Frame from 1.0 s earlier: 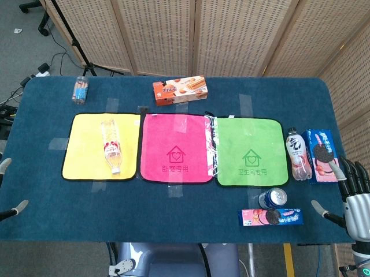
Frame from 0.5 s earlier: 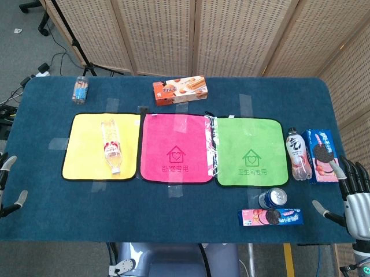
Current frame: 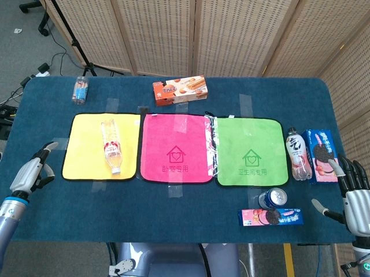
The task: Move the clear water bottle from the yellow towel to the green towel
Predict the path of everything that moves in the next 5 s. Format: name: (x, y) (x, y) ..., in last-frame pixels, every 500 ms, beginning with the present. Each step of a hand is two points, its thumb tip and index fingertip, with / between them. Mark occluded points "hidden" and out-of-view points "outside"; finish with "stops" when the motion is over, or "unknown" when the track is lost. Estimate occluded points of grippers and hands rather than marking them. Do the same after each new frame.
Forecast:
clear water bottle: (111, 146) (111, 146) (111, 146) (113, 146) (120, 147) (139, 147) (159, 148) (176, 151) stops
left hand: (46, 166)/(57, 143) (73, 148)/(82, 129) (89, 144)/(96, 127) (95, 142)/(99, 124) (109, 142)/(112, 124) (129, 141)/(132, 123) (150, 142)/(154, 125) (164, 142)/(169, 124) (149, 134)/(150, 109) (101, 142)/(91, 105) (52, 163)/(34, 120)
right hand: (313, 200)/(330, 160) (312, 200)/(328, 159) (313, 199)/(329, 159) (314, 199)/(330, 158) (313, 200)/(329, 160) (313, 200)/(329, 159) (313, 199)/(328, 158) (314, 199)/(330, 158) (309, 198)/(321, 157) (278, 193)/(276, 155) (219, 178)/(204, 157)

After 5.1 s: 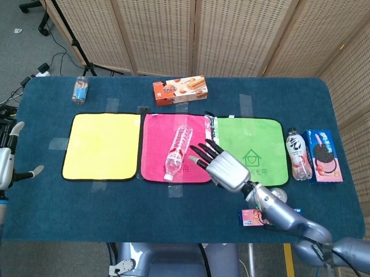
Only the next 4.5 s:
clear water bottle: (179, 152) (179, 152) (179, 152) (179, 152) (181, 151) (196, 153) (220, 154) (243, 154) (250, 157) (250, 159)
left hand: (42, 167)/(23, 123) (41, 168)/(23, 125) (39, 165)/(21, 123) (40, 165)/(23, 123) (41, 165)/(24, 123) (43, 165)/(27, 124) (46, 166)/(31, 125) (49, 167)/(35, 126) (49, 171)/(35, 130) (48, 177)/(34, 137)
right hand: (207, 175)/(190, 157) (171, 166)/(156, 153) (165, 157)/(149, 148) (167, 155)/(154, 145) (175, 154)/(165, 144) (188, 155)/(179, 145) (209, 154)/(201, 144) (230, 155)/(223, 143) (239, 159)/(229, 139) (250, 165)/(235, 134)

